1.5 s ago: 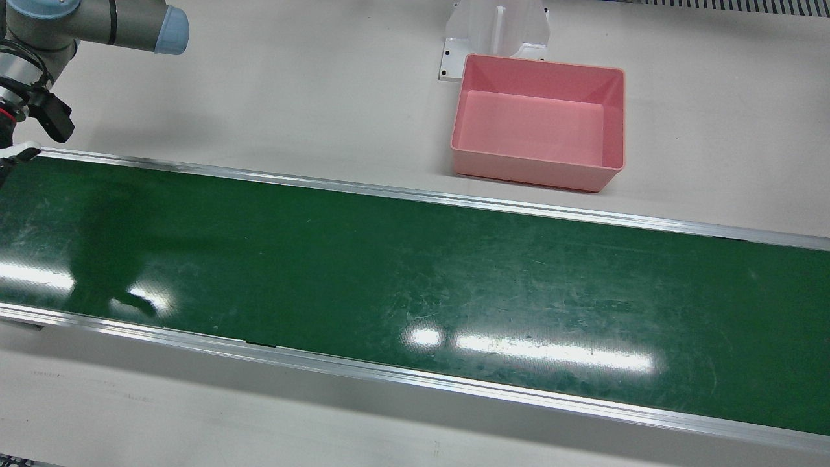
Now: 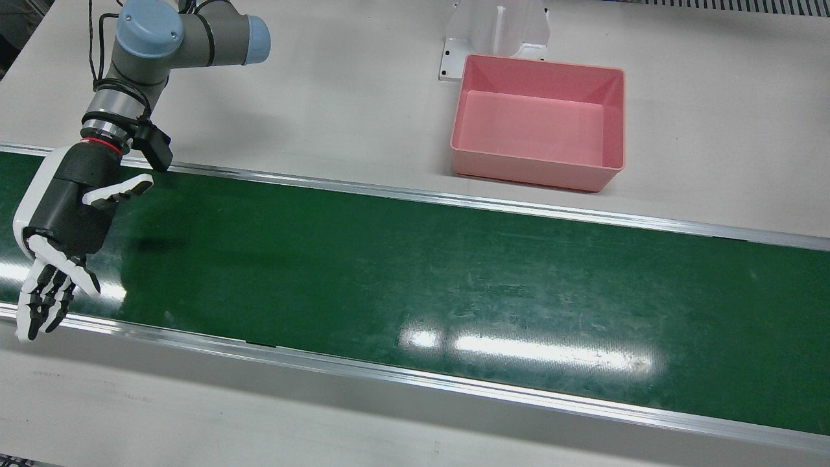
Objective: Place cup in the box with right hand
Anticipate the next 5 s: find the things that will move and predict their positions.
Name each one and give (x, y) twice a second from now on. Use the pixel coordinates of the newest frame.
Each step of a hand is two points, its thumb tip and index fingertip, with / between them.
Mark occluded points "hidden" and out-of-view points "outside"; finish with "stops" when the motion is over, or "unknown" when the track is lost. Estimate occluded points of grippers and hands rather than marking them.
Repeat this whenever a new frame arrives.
light blue plastic cup: hidden hidden (829, 370) (813, 364) (791, 355) (763, 346) (707, 338) (654, 330) (601, 323) (560, 316) (524, 311)
five-fingered robot hand: (152, 182)/(99, 294) (163, 191)/(110, 301) (174, 200)/(122, 308) (180, 206)/(128, 311) (182, 210)/(132, 313) (185, 215)/(136, 314) (187, 218)/(140, 315) (194, 218)/(148, 319) (200, 218)/(155, 322) (204, 220)/(159, 323) (206, 222)/(161, 324)

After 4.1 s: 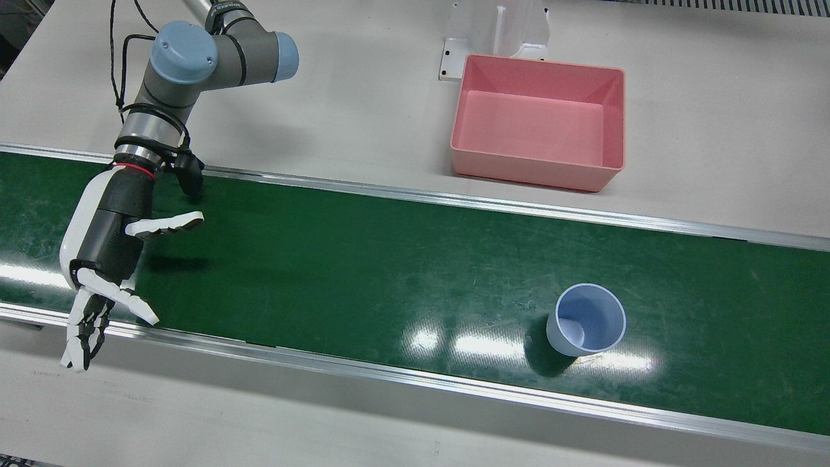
light blue plastic cup: (586, 320) (550, 315) (514, 309) (470, 303) (422, 296) (375, 289) (331, 283) (287, 277) (247, 272) (221, 269) (196, 266)
five-fingered robot hand: (202, 218)/(157, 323) (205, 220)/(159, 324) (207, 222)/(161, 324) (209, 224)/(164, 324) (211, 225)/(167, 323) (214, 225)/(172, 322) (223, 223)/(182, 319) (232, 221)/(193, 316) (237, 219)/(200, 314) (231, 220)/(193, 314) (225, 220)/(186, 314)

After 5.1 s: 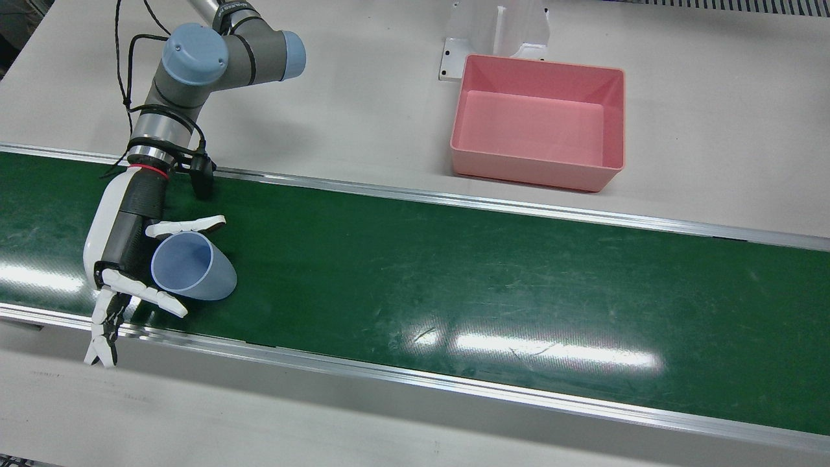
light blue plastic cup: (193, 266) (219, 198) (246, 130) (320, 71) (421, 34) (469, 29) (503, 61) (536, 94) (569, 128) (590, 140) (590, 140)
five-fingered robot hand: (224, 221)/(185, 314) (254, 151)/(217, 242) (284, 81)/(248, 169) (347, 27)/(332, 100) (429, 2)/(446, 54) (474, 0)/(497, 51) (476, 0)/(496, 56) (475, 0)/(492, 61) (475, 0)/(488, 66) (288, 27)/(278, 134) outside

